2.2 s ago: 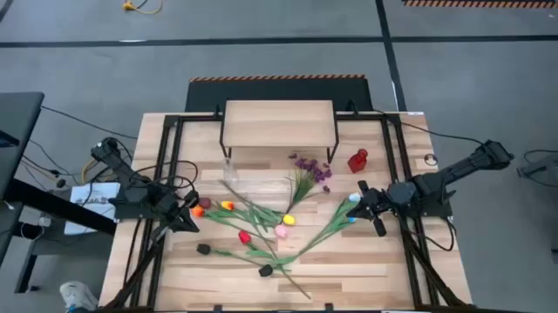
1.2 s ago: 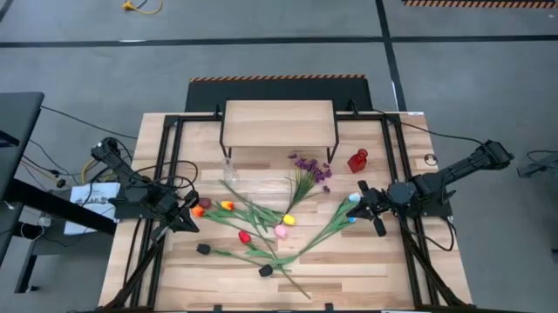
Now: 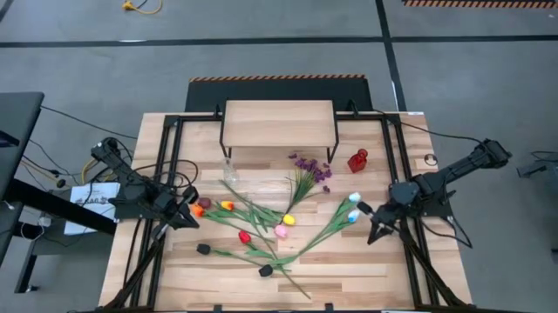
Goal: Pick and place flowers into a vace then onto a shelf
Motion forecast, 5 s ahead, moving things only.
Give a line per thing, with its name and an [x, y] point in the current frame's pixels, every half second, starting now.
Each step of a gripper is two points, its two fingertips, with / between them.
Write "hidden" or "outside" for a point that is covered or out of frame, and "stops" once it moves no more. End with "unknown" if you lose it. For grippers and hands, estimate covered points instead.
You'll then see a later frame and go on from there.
robot's left gripper: [199, 227]/[199, 227] [207, 209]/[207, 209] [206, 214]/[206, 214] [191, 232]/[191, 232] [204, 236]/[204, 236] [218, 203]/[218, 203] [224, 196]/[224, 196] stops
robot's right gripper: [368, 245]/[368, 245] [366, 242]/[366, 242] [363, 240]/[363, 240] [389, 243]/[389, 243] [379, 251]/[379, 251] [334, 254]/[334, 254] [312, 207]/[312, 207] [316, 214]/[316, 209] [333, 231]/[331, 219] [338, 219]/[337, 211] [342, 211]/[340, 203]

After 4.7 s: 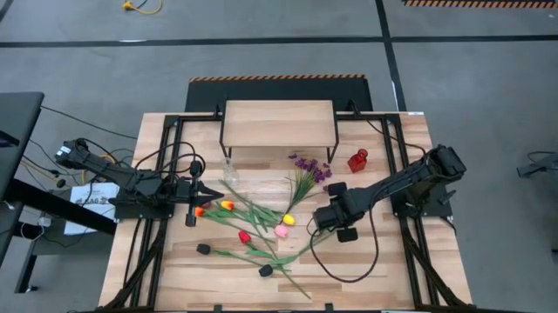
white tulip: [333, 222] [333, 222] [333, 222] [333, 222] [333, 222] [336, 214] [327, 201] [316, 197] [311, 195] stops
robot's left gripper: [224, 195]/[224, 195] [224, 195]/[224, 195] [224, 195]/[224, 195] [224, 195]/[224, 195] [224, 195]/[224, 195] [225, 198]/[225, 198] [258, 204]/[258, 204] [282, 204]/[282, 207] [289, 200]/[288, 210] [289, 201]/[288, 212] [289, 199]/[288, 201]
robot's right gripper: [339, 217]/[337, 209] [345, 204]/[343, 197] [343, 208]/[342, 202] [343, 213]/[341, 207] [344, 213]/[343, 209] [348, 198]/[348, 198] [333, 190]/[333, 190] [336, 190]/[336, 190] [330, 188]/[330, 188] stops

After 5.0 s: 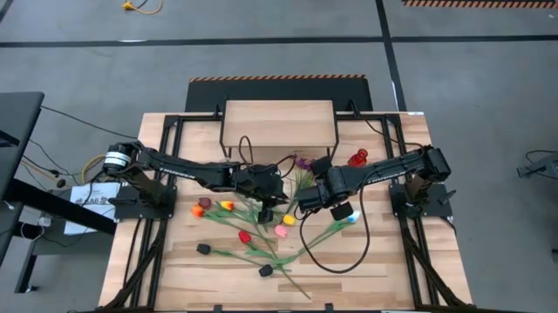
white tulip: [310, 195] [310, 195] [310, 193] [307, 183] [294, 151] [281, 119] [299, 137] [312, 146] [314, 148] stops
robot's left gripper: [289, 199]/[288, 201] [288, 200]/[288, 200] [286, 194]/[286, 194] [280, 179]/[280, 179] [280, 150]/[280, 150] [259, 148]/[259, 148] [276, 166]/[276, 166] [288, 171]/[288, 171] [288, 172]/[288, 172] [288, 172]/[288, 172] [291, 171]/[290, 176]
robot's right gripper: [328, 186]/[328, 186] [327, 186]/[326, 185] [329, 192]/[325, 178] [325, 196]/[321, 179] [354, 150]/[360, 131] [356, 137]/[363, 122] [316, 153]/[322, 134] [300, 154]/[305, 133] [306, 149]/[311, 128] [308, 141]/[308, 140] [308, 141]/[308, 140]

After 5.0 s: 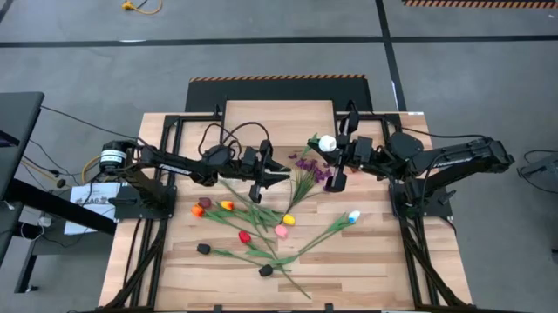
white tulip: [312, 151] [338, 135] [352, 127] [359, 125] [365, 125] [366, 128] [364, 131] [364, 130] [364, 130] [362, 133] [362, 135]
red glass vase: [357, 161] [357, 161] [357, 161] [357, 161] [357, 161] [357, 161] [357, 161] [357, 161] [362, 159] [367, 152] [366, 147]
robot's right gripper: [308, 141]/[308, 140] [326, 121]/[326, 121] [362, 105]/[362, 105] [361, 115]/[361, 114] [363, 112]/[364, 112] [365, 117]/[365, 117] [362, 128]/[363, 127] [359, 129]/[359, 129] [365, 119]/[365, 119] [359, 127]/[359, 127] [358, 125]/[359, 125]

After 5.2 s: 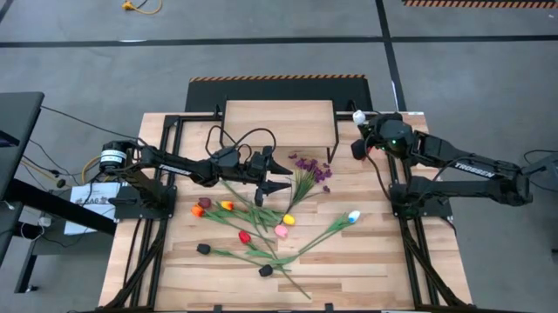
white tulip: [362, 135] [364, 133] [383, 127] [395, 136] [390, 146] [375, 159] [359, 177] [341, 191] [332, 207] [329, 218] [330, 219]
robot's left gripper: [293, 174]/[292, 185] [277, 161]/[276, 173] [229, 151]/[231, 165] [213, 151]/[216, 162] [215, 162]/[217, 172] [213, 165]/[215, 175] stops
robot's right gripper: [358, 126]/[359, 125] [359, 125]/[360, 125] [381, 116]/[381, 115] [401, 123]/[402, 123] [383, 139]/[383, 138] [375, 153]/[375, 153] [350, 174]/[351, 174] [332, 188]/[332, 188] [321, 207]/[320, 204] [319, 208]/[318, 194] [332, 165]/[340, 156]

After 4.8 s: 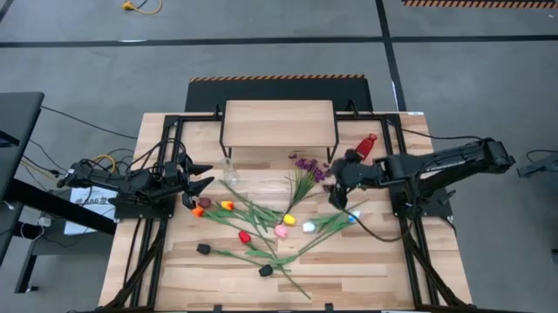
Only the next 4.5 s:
robot's right gripper: [322, 184]/[328, 171] [349, 142]/[360, 138] [358, 131]/[369, 131] [359, 137]/[370, 139] [362, 143]/[372, 145] [364, 137]/[375, 141] [363, 139]/[374, 144] [364, 144]/[375, 148] [362, 145]/[373, 149] [361, 147]/[371, 151]

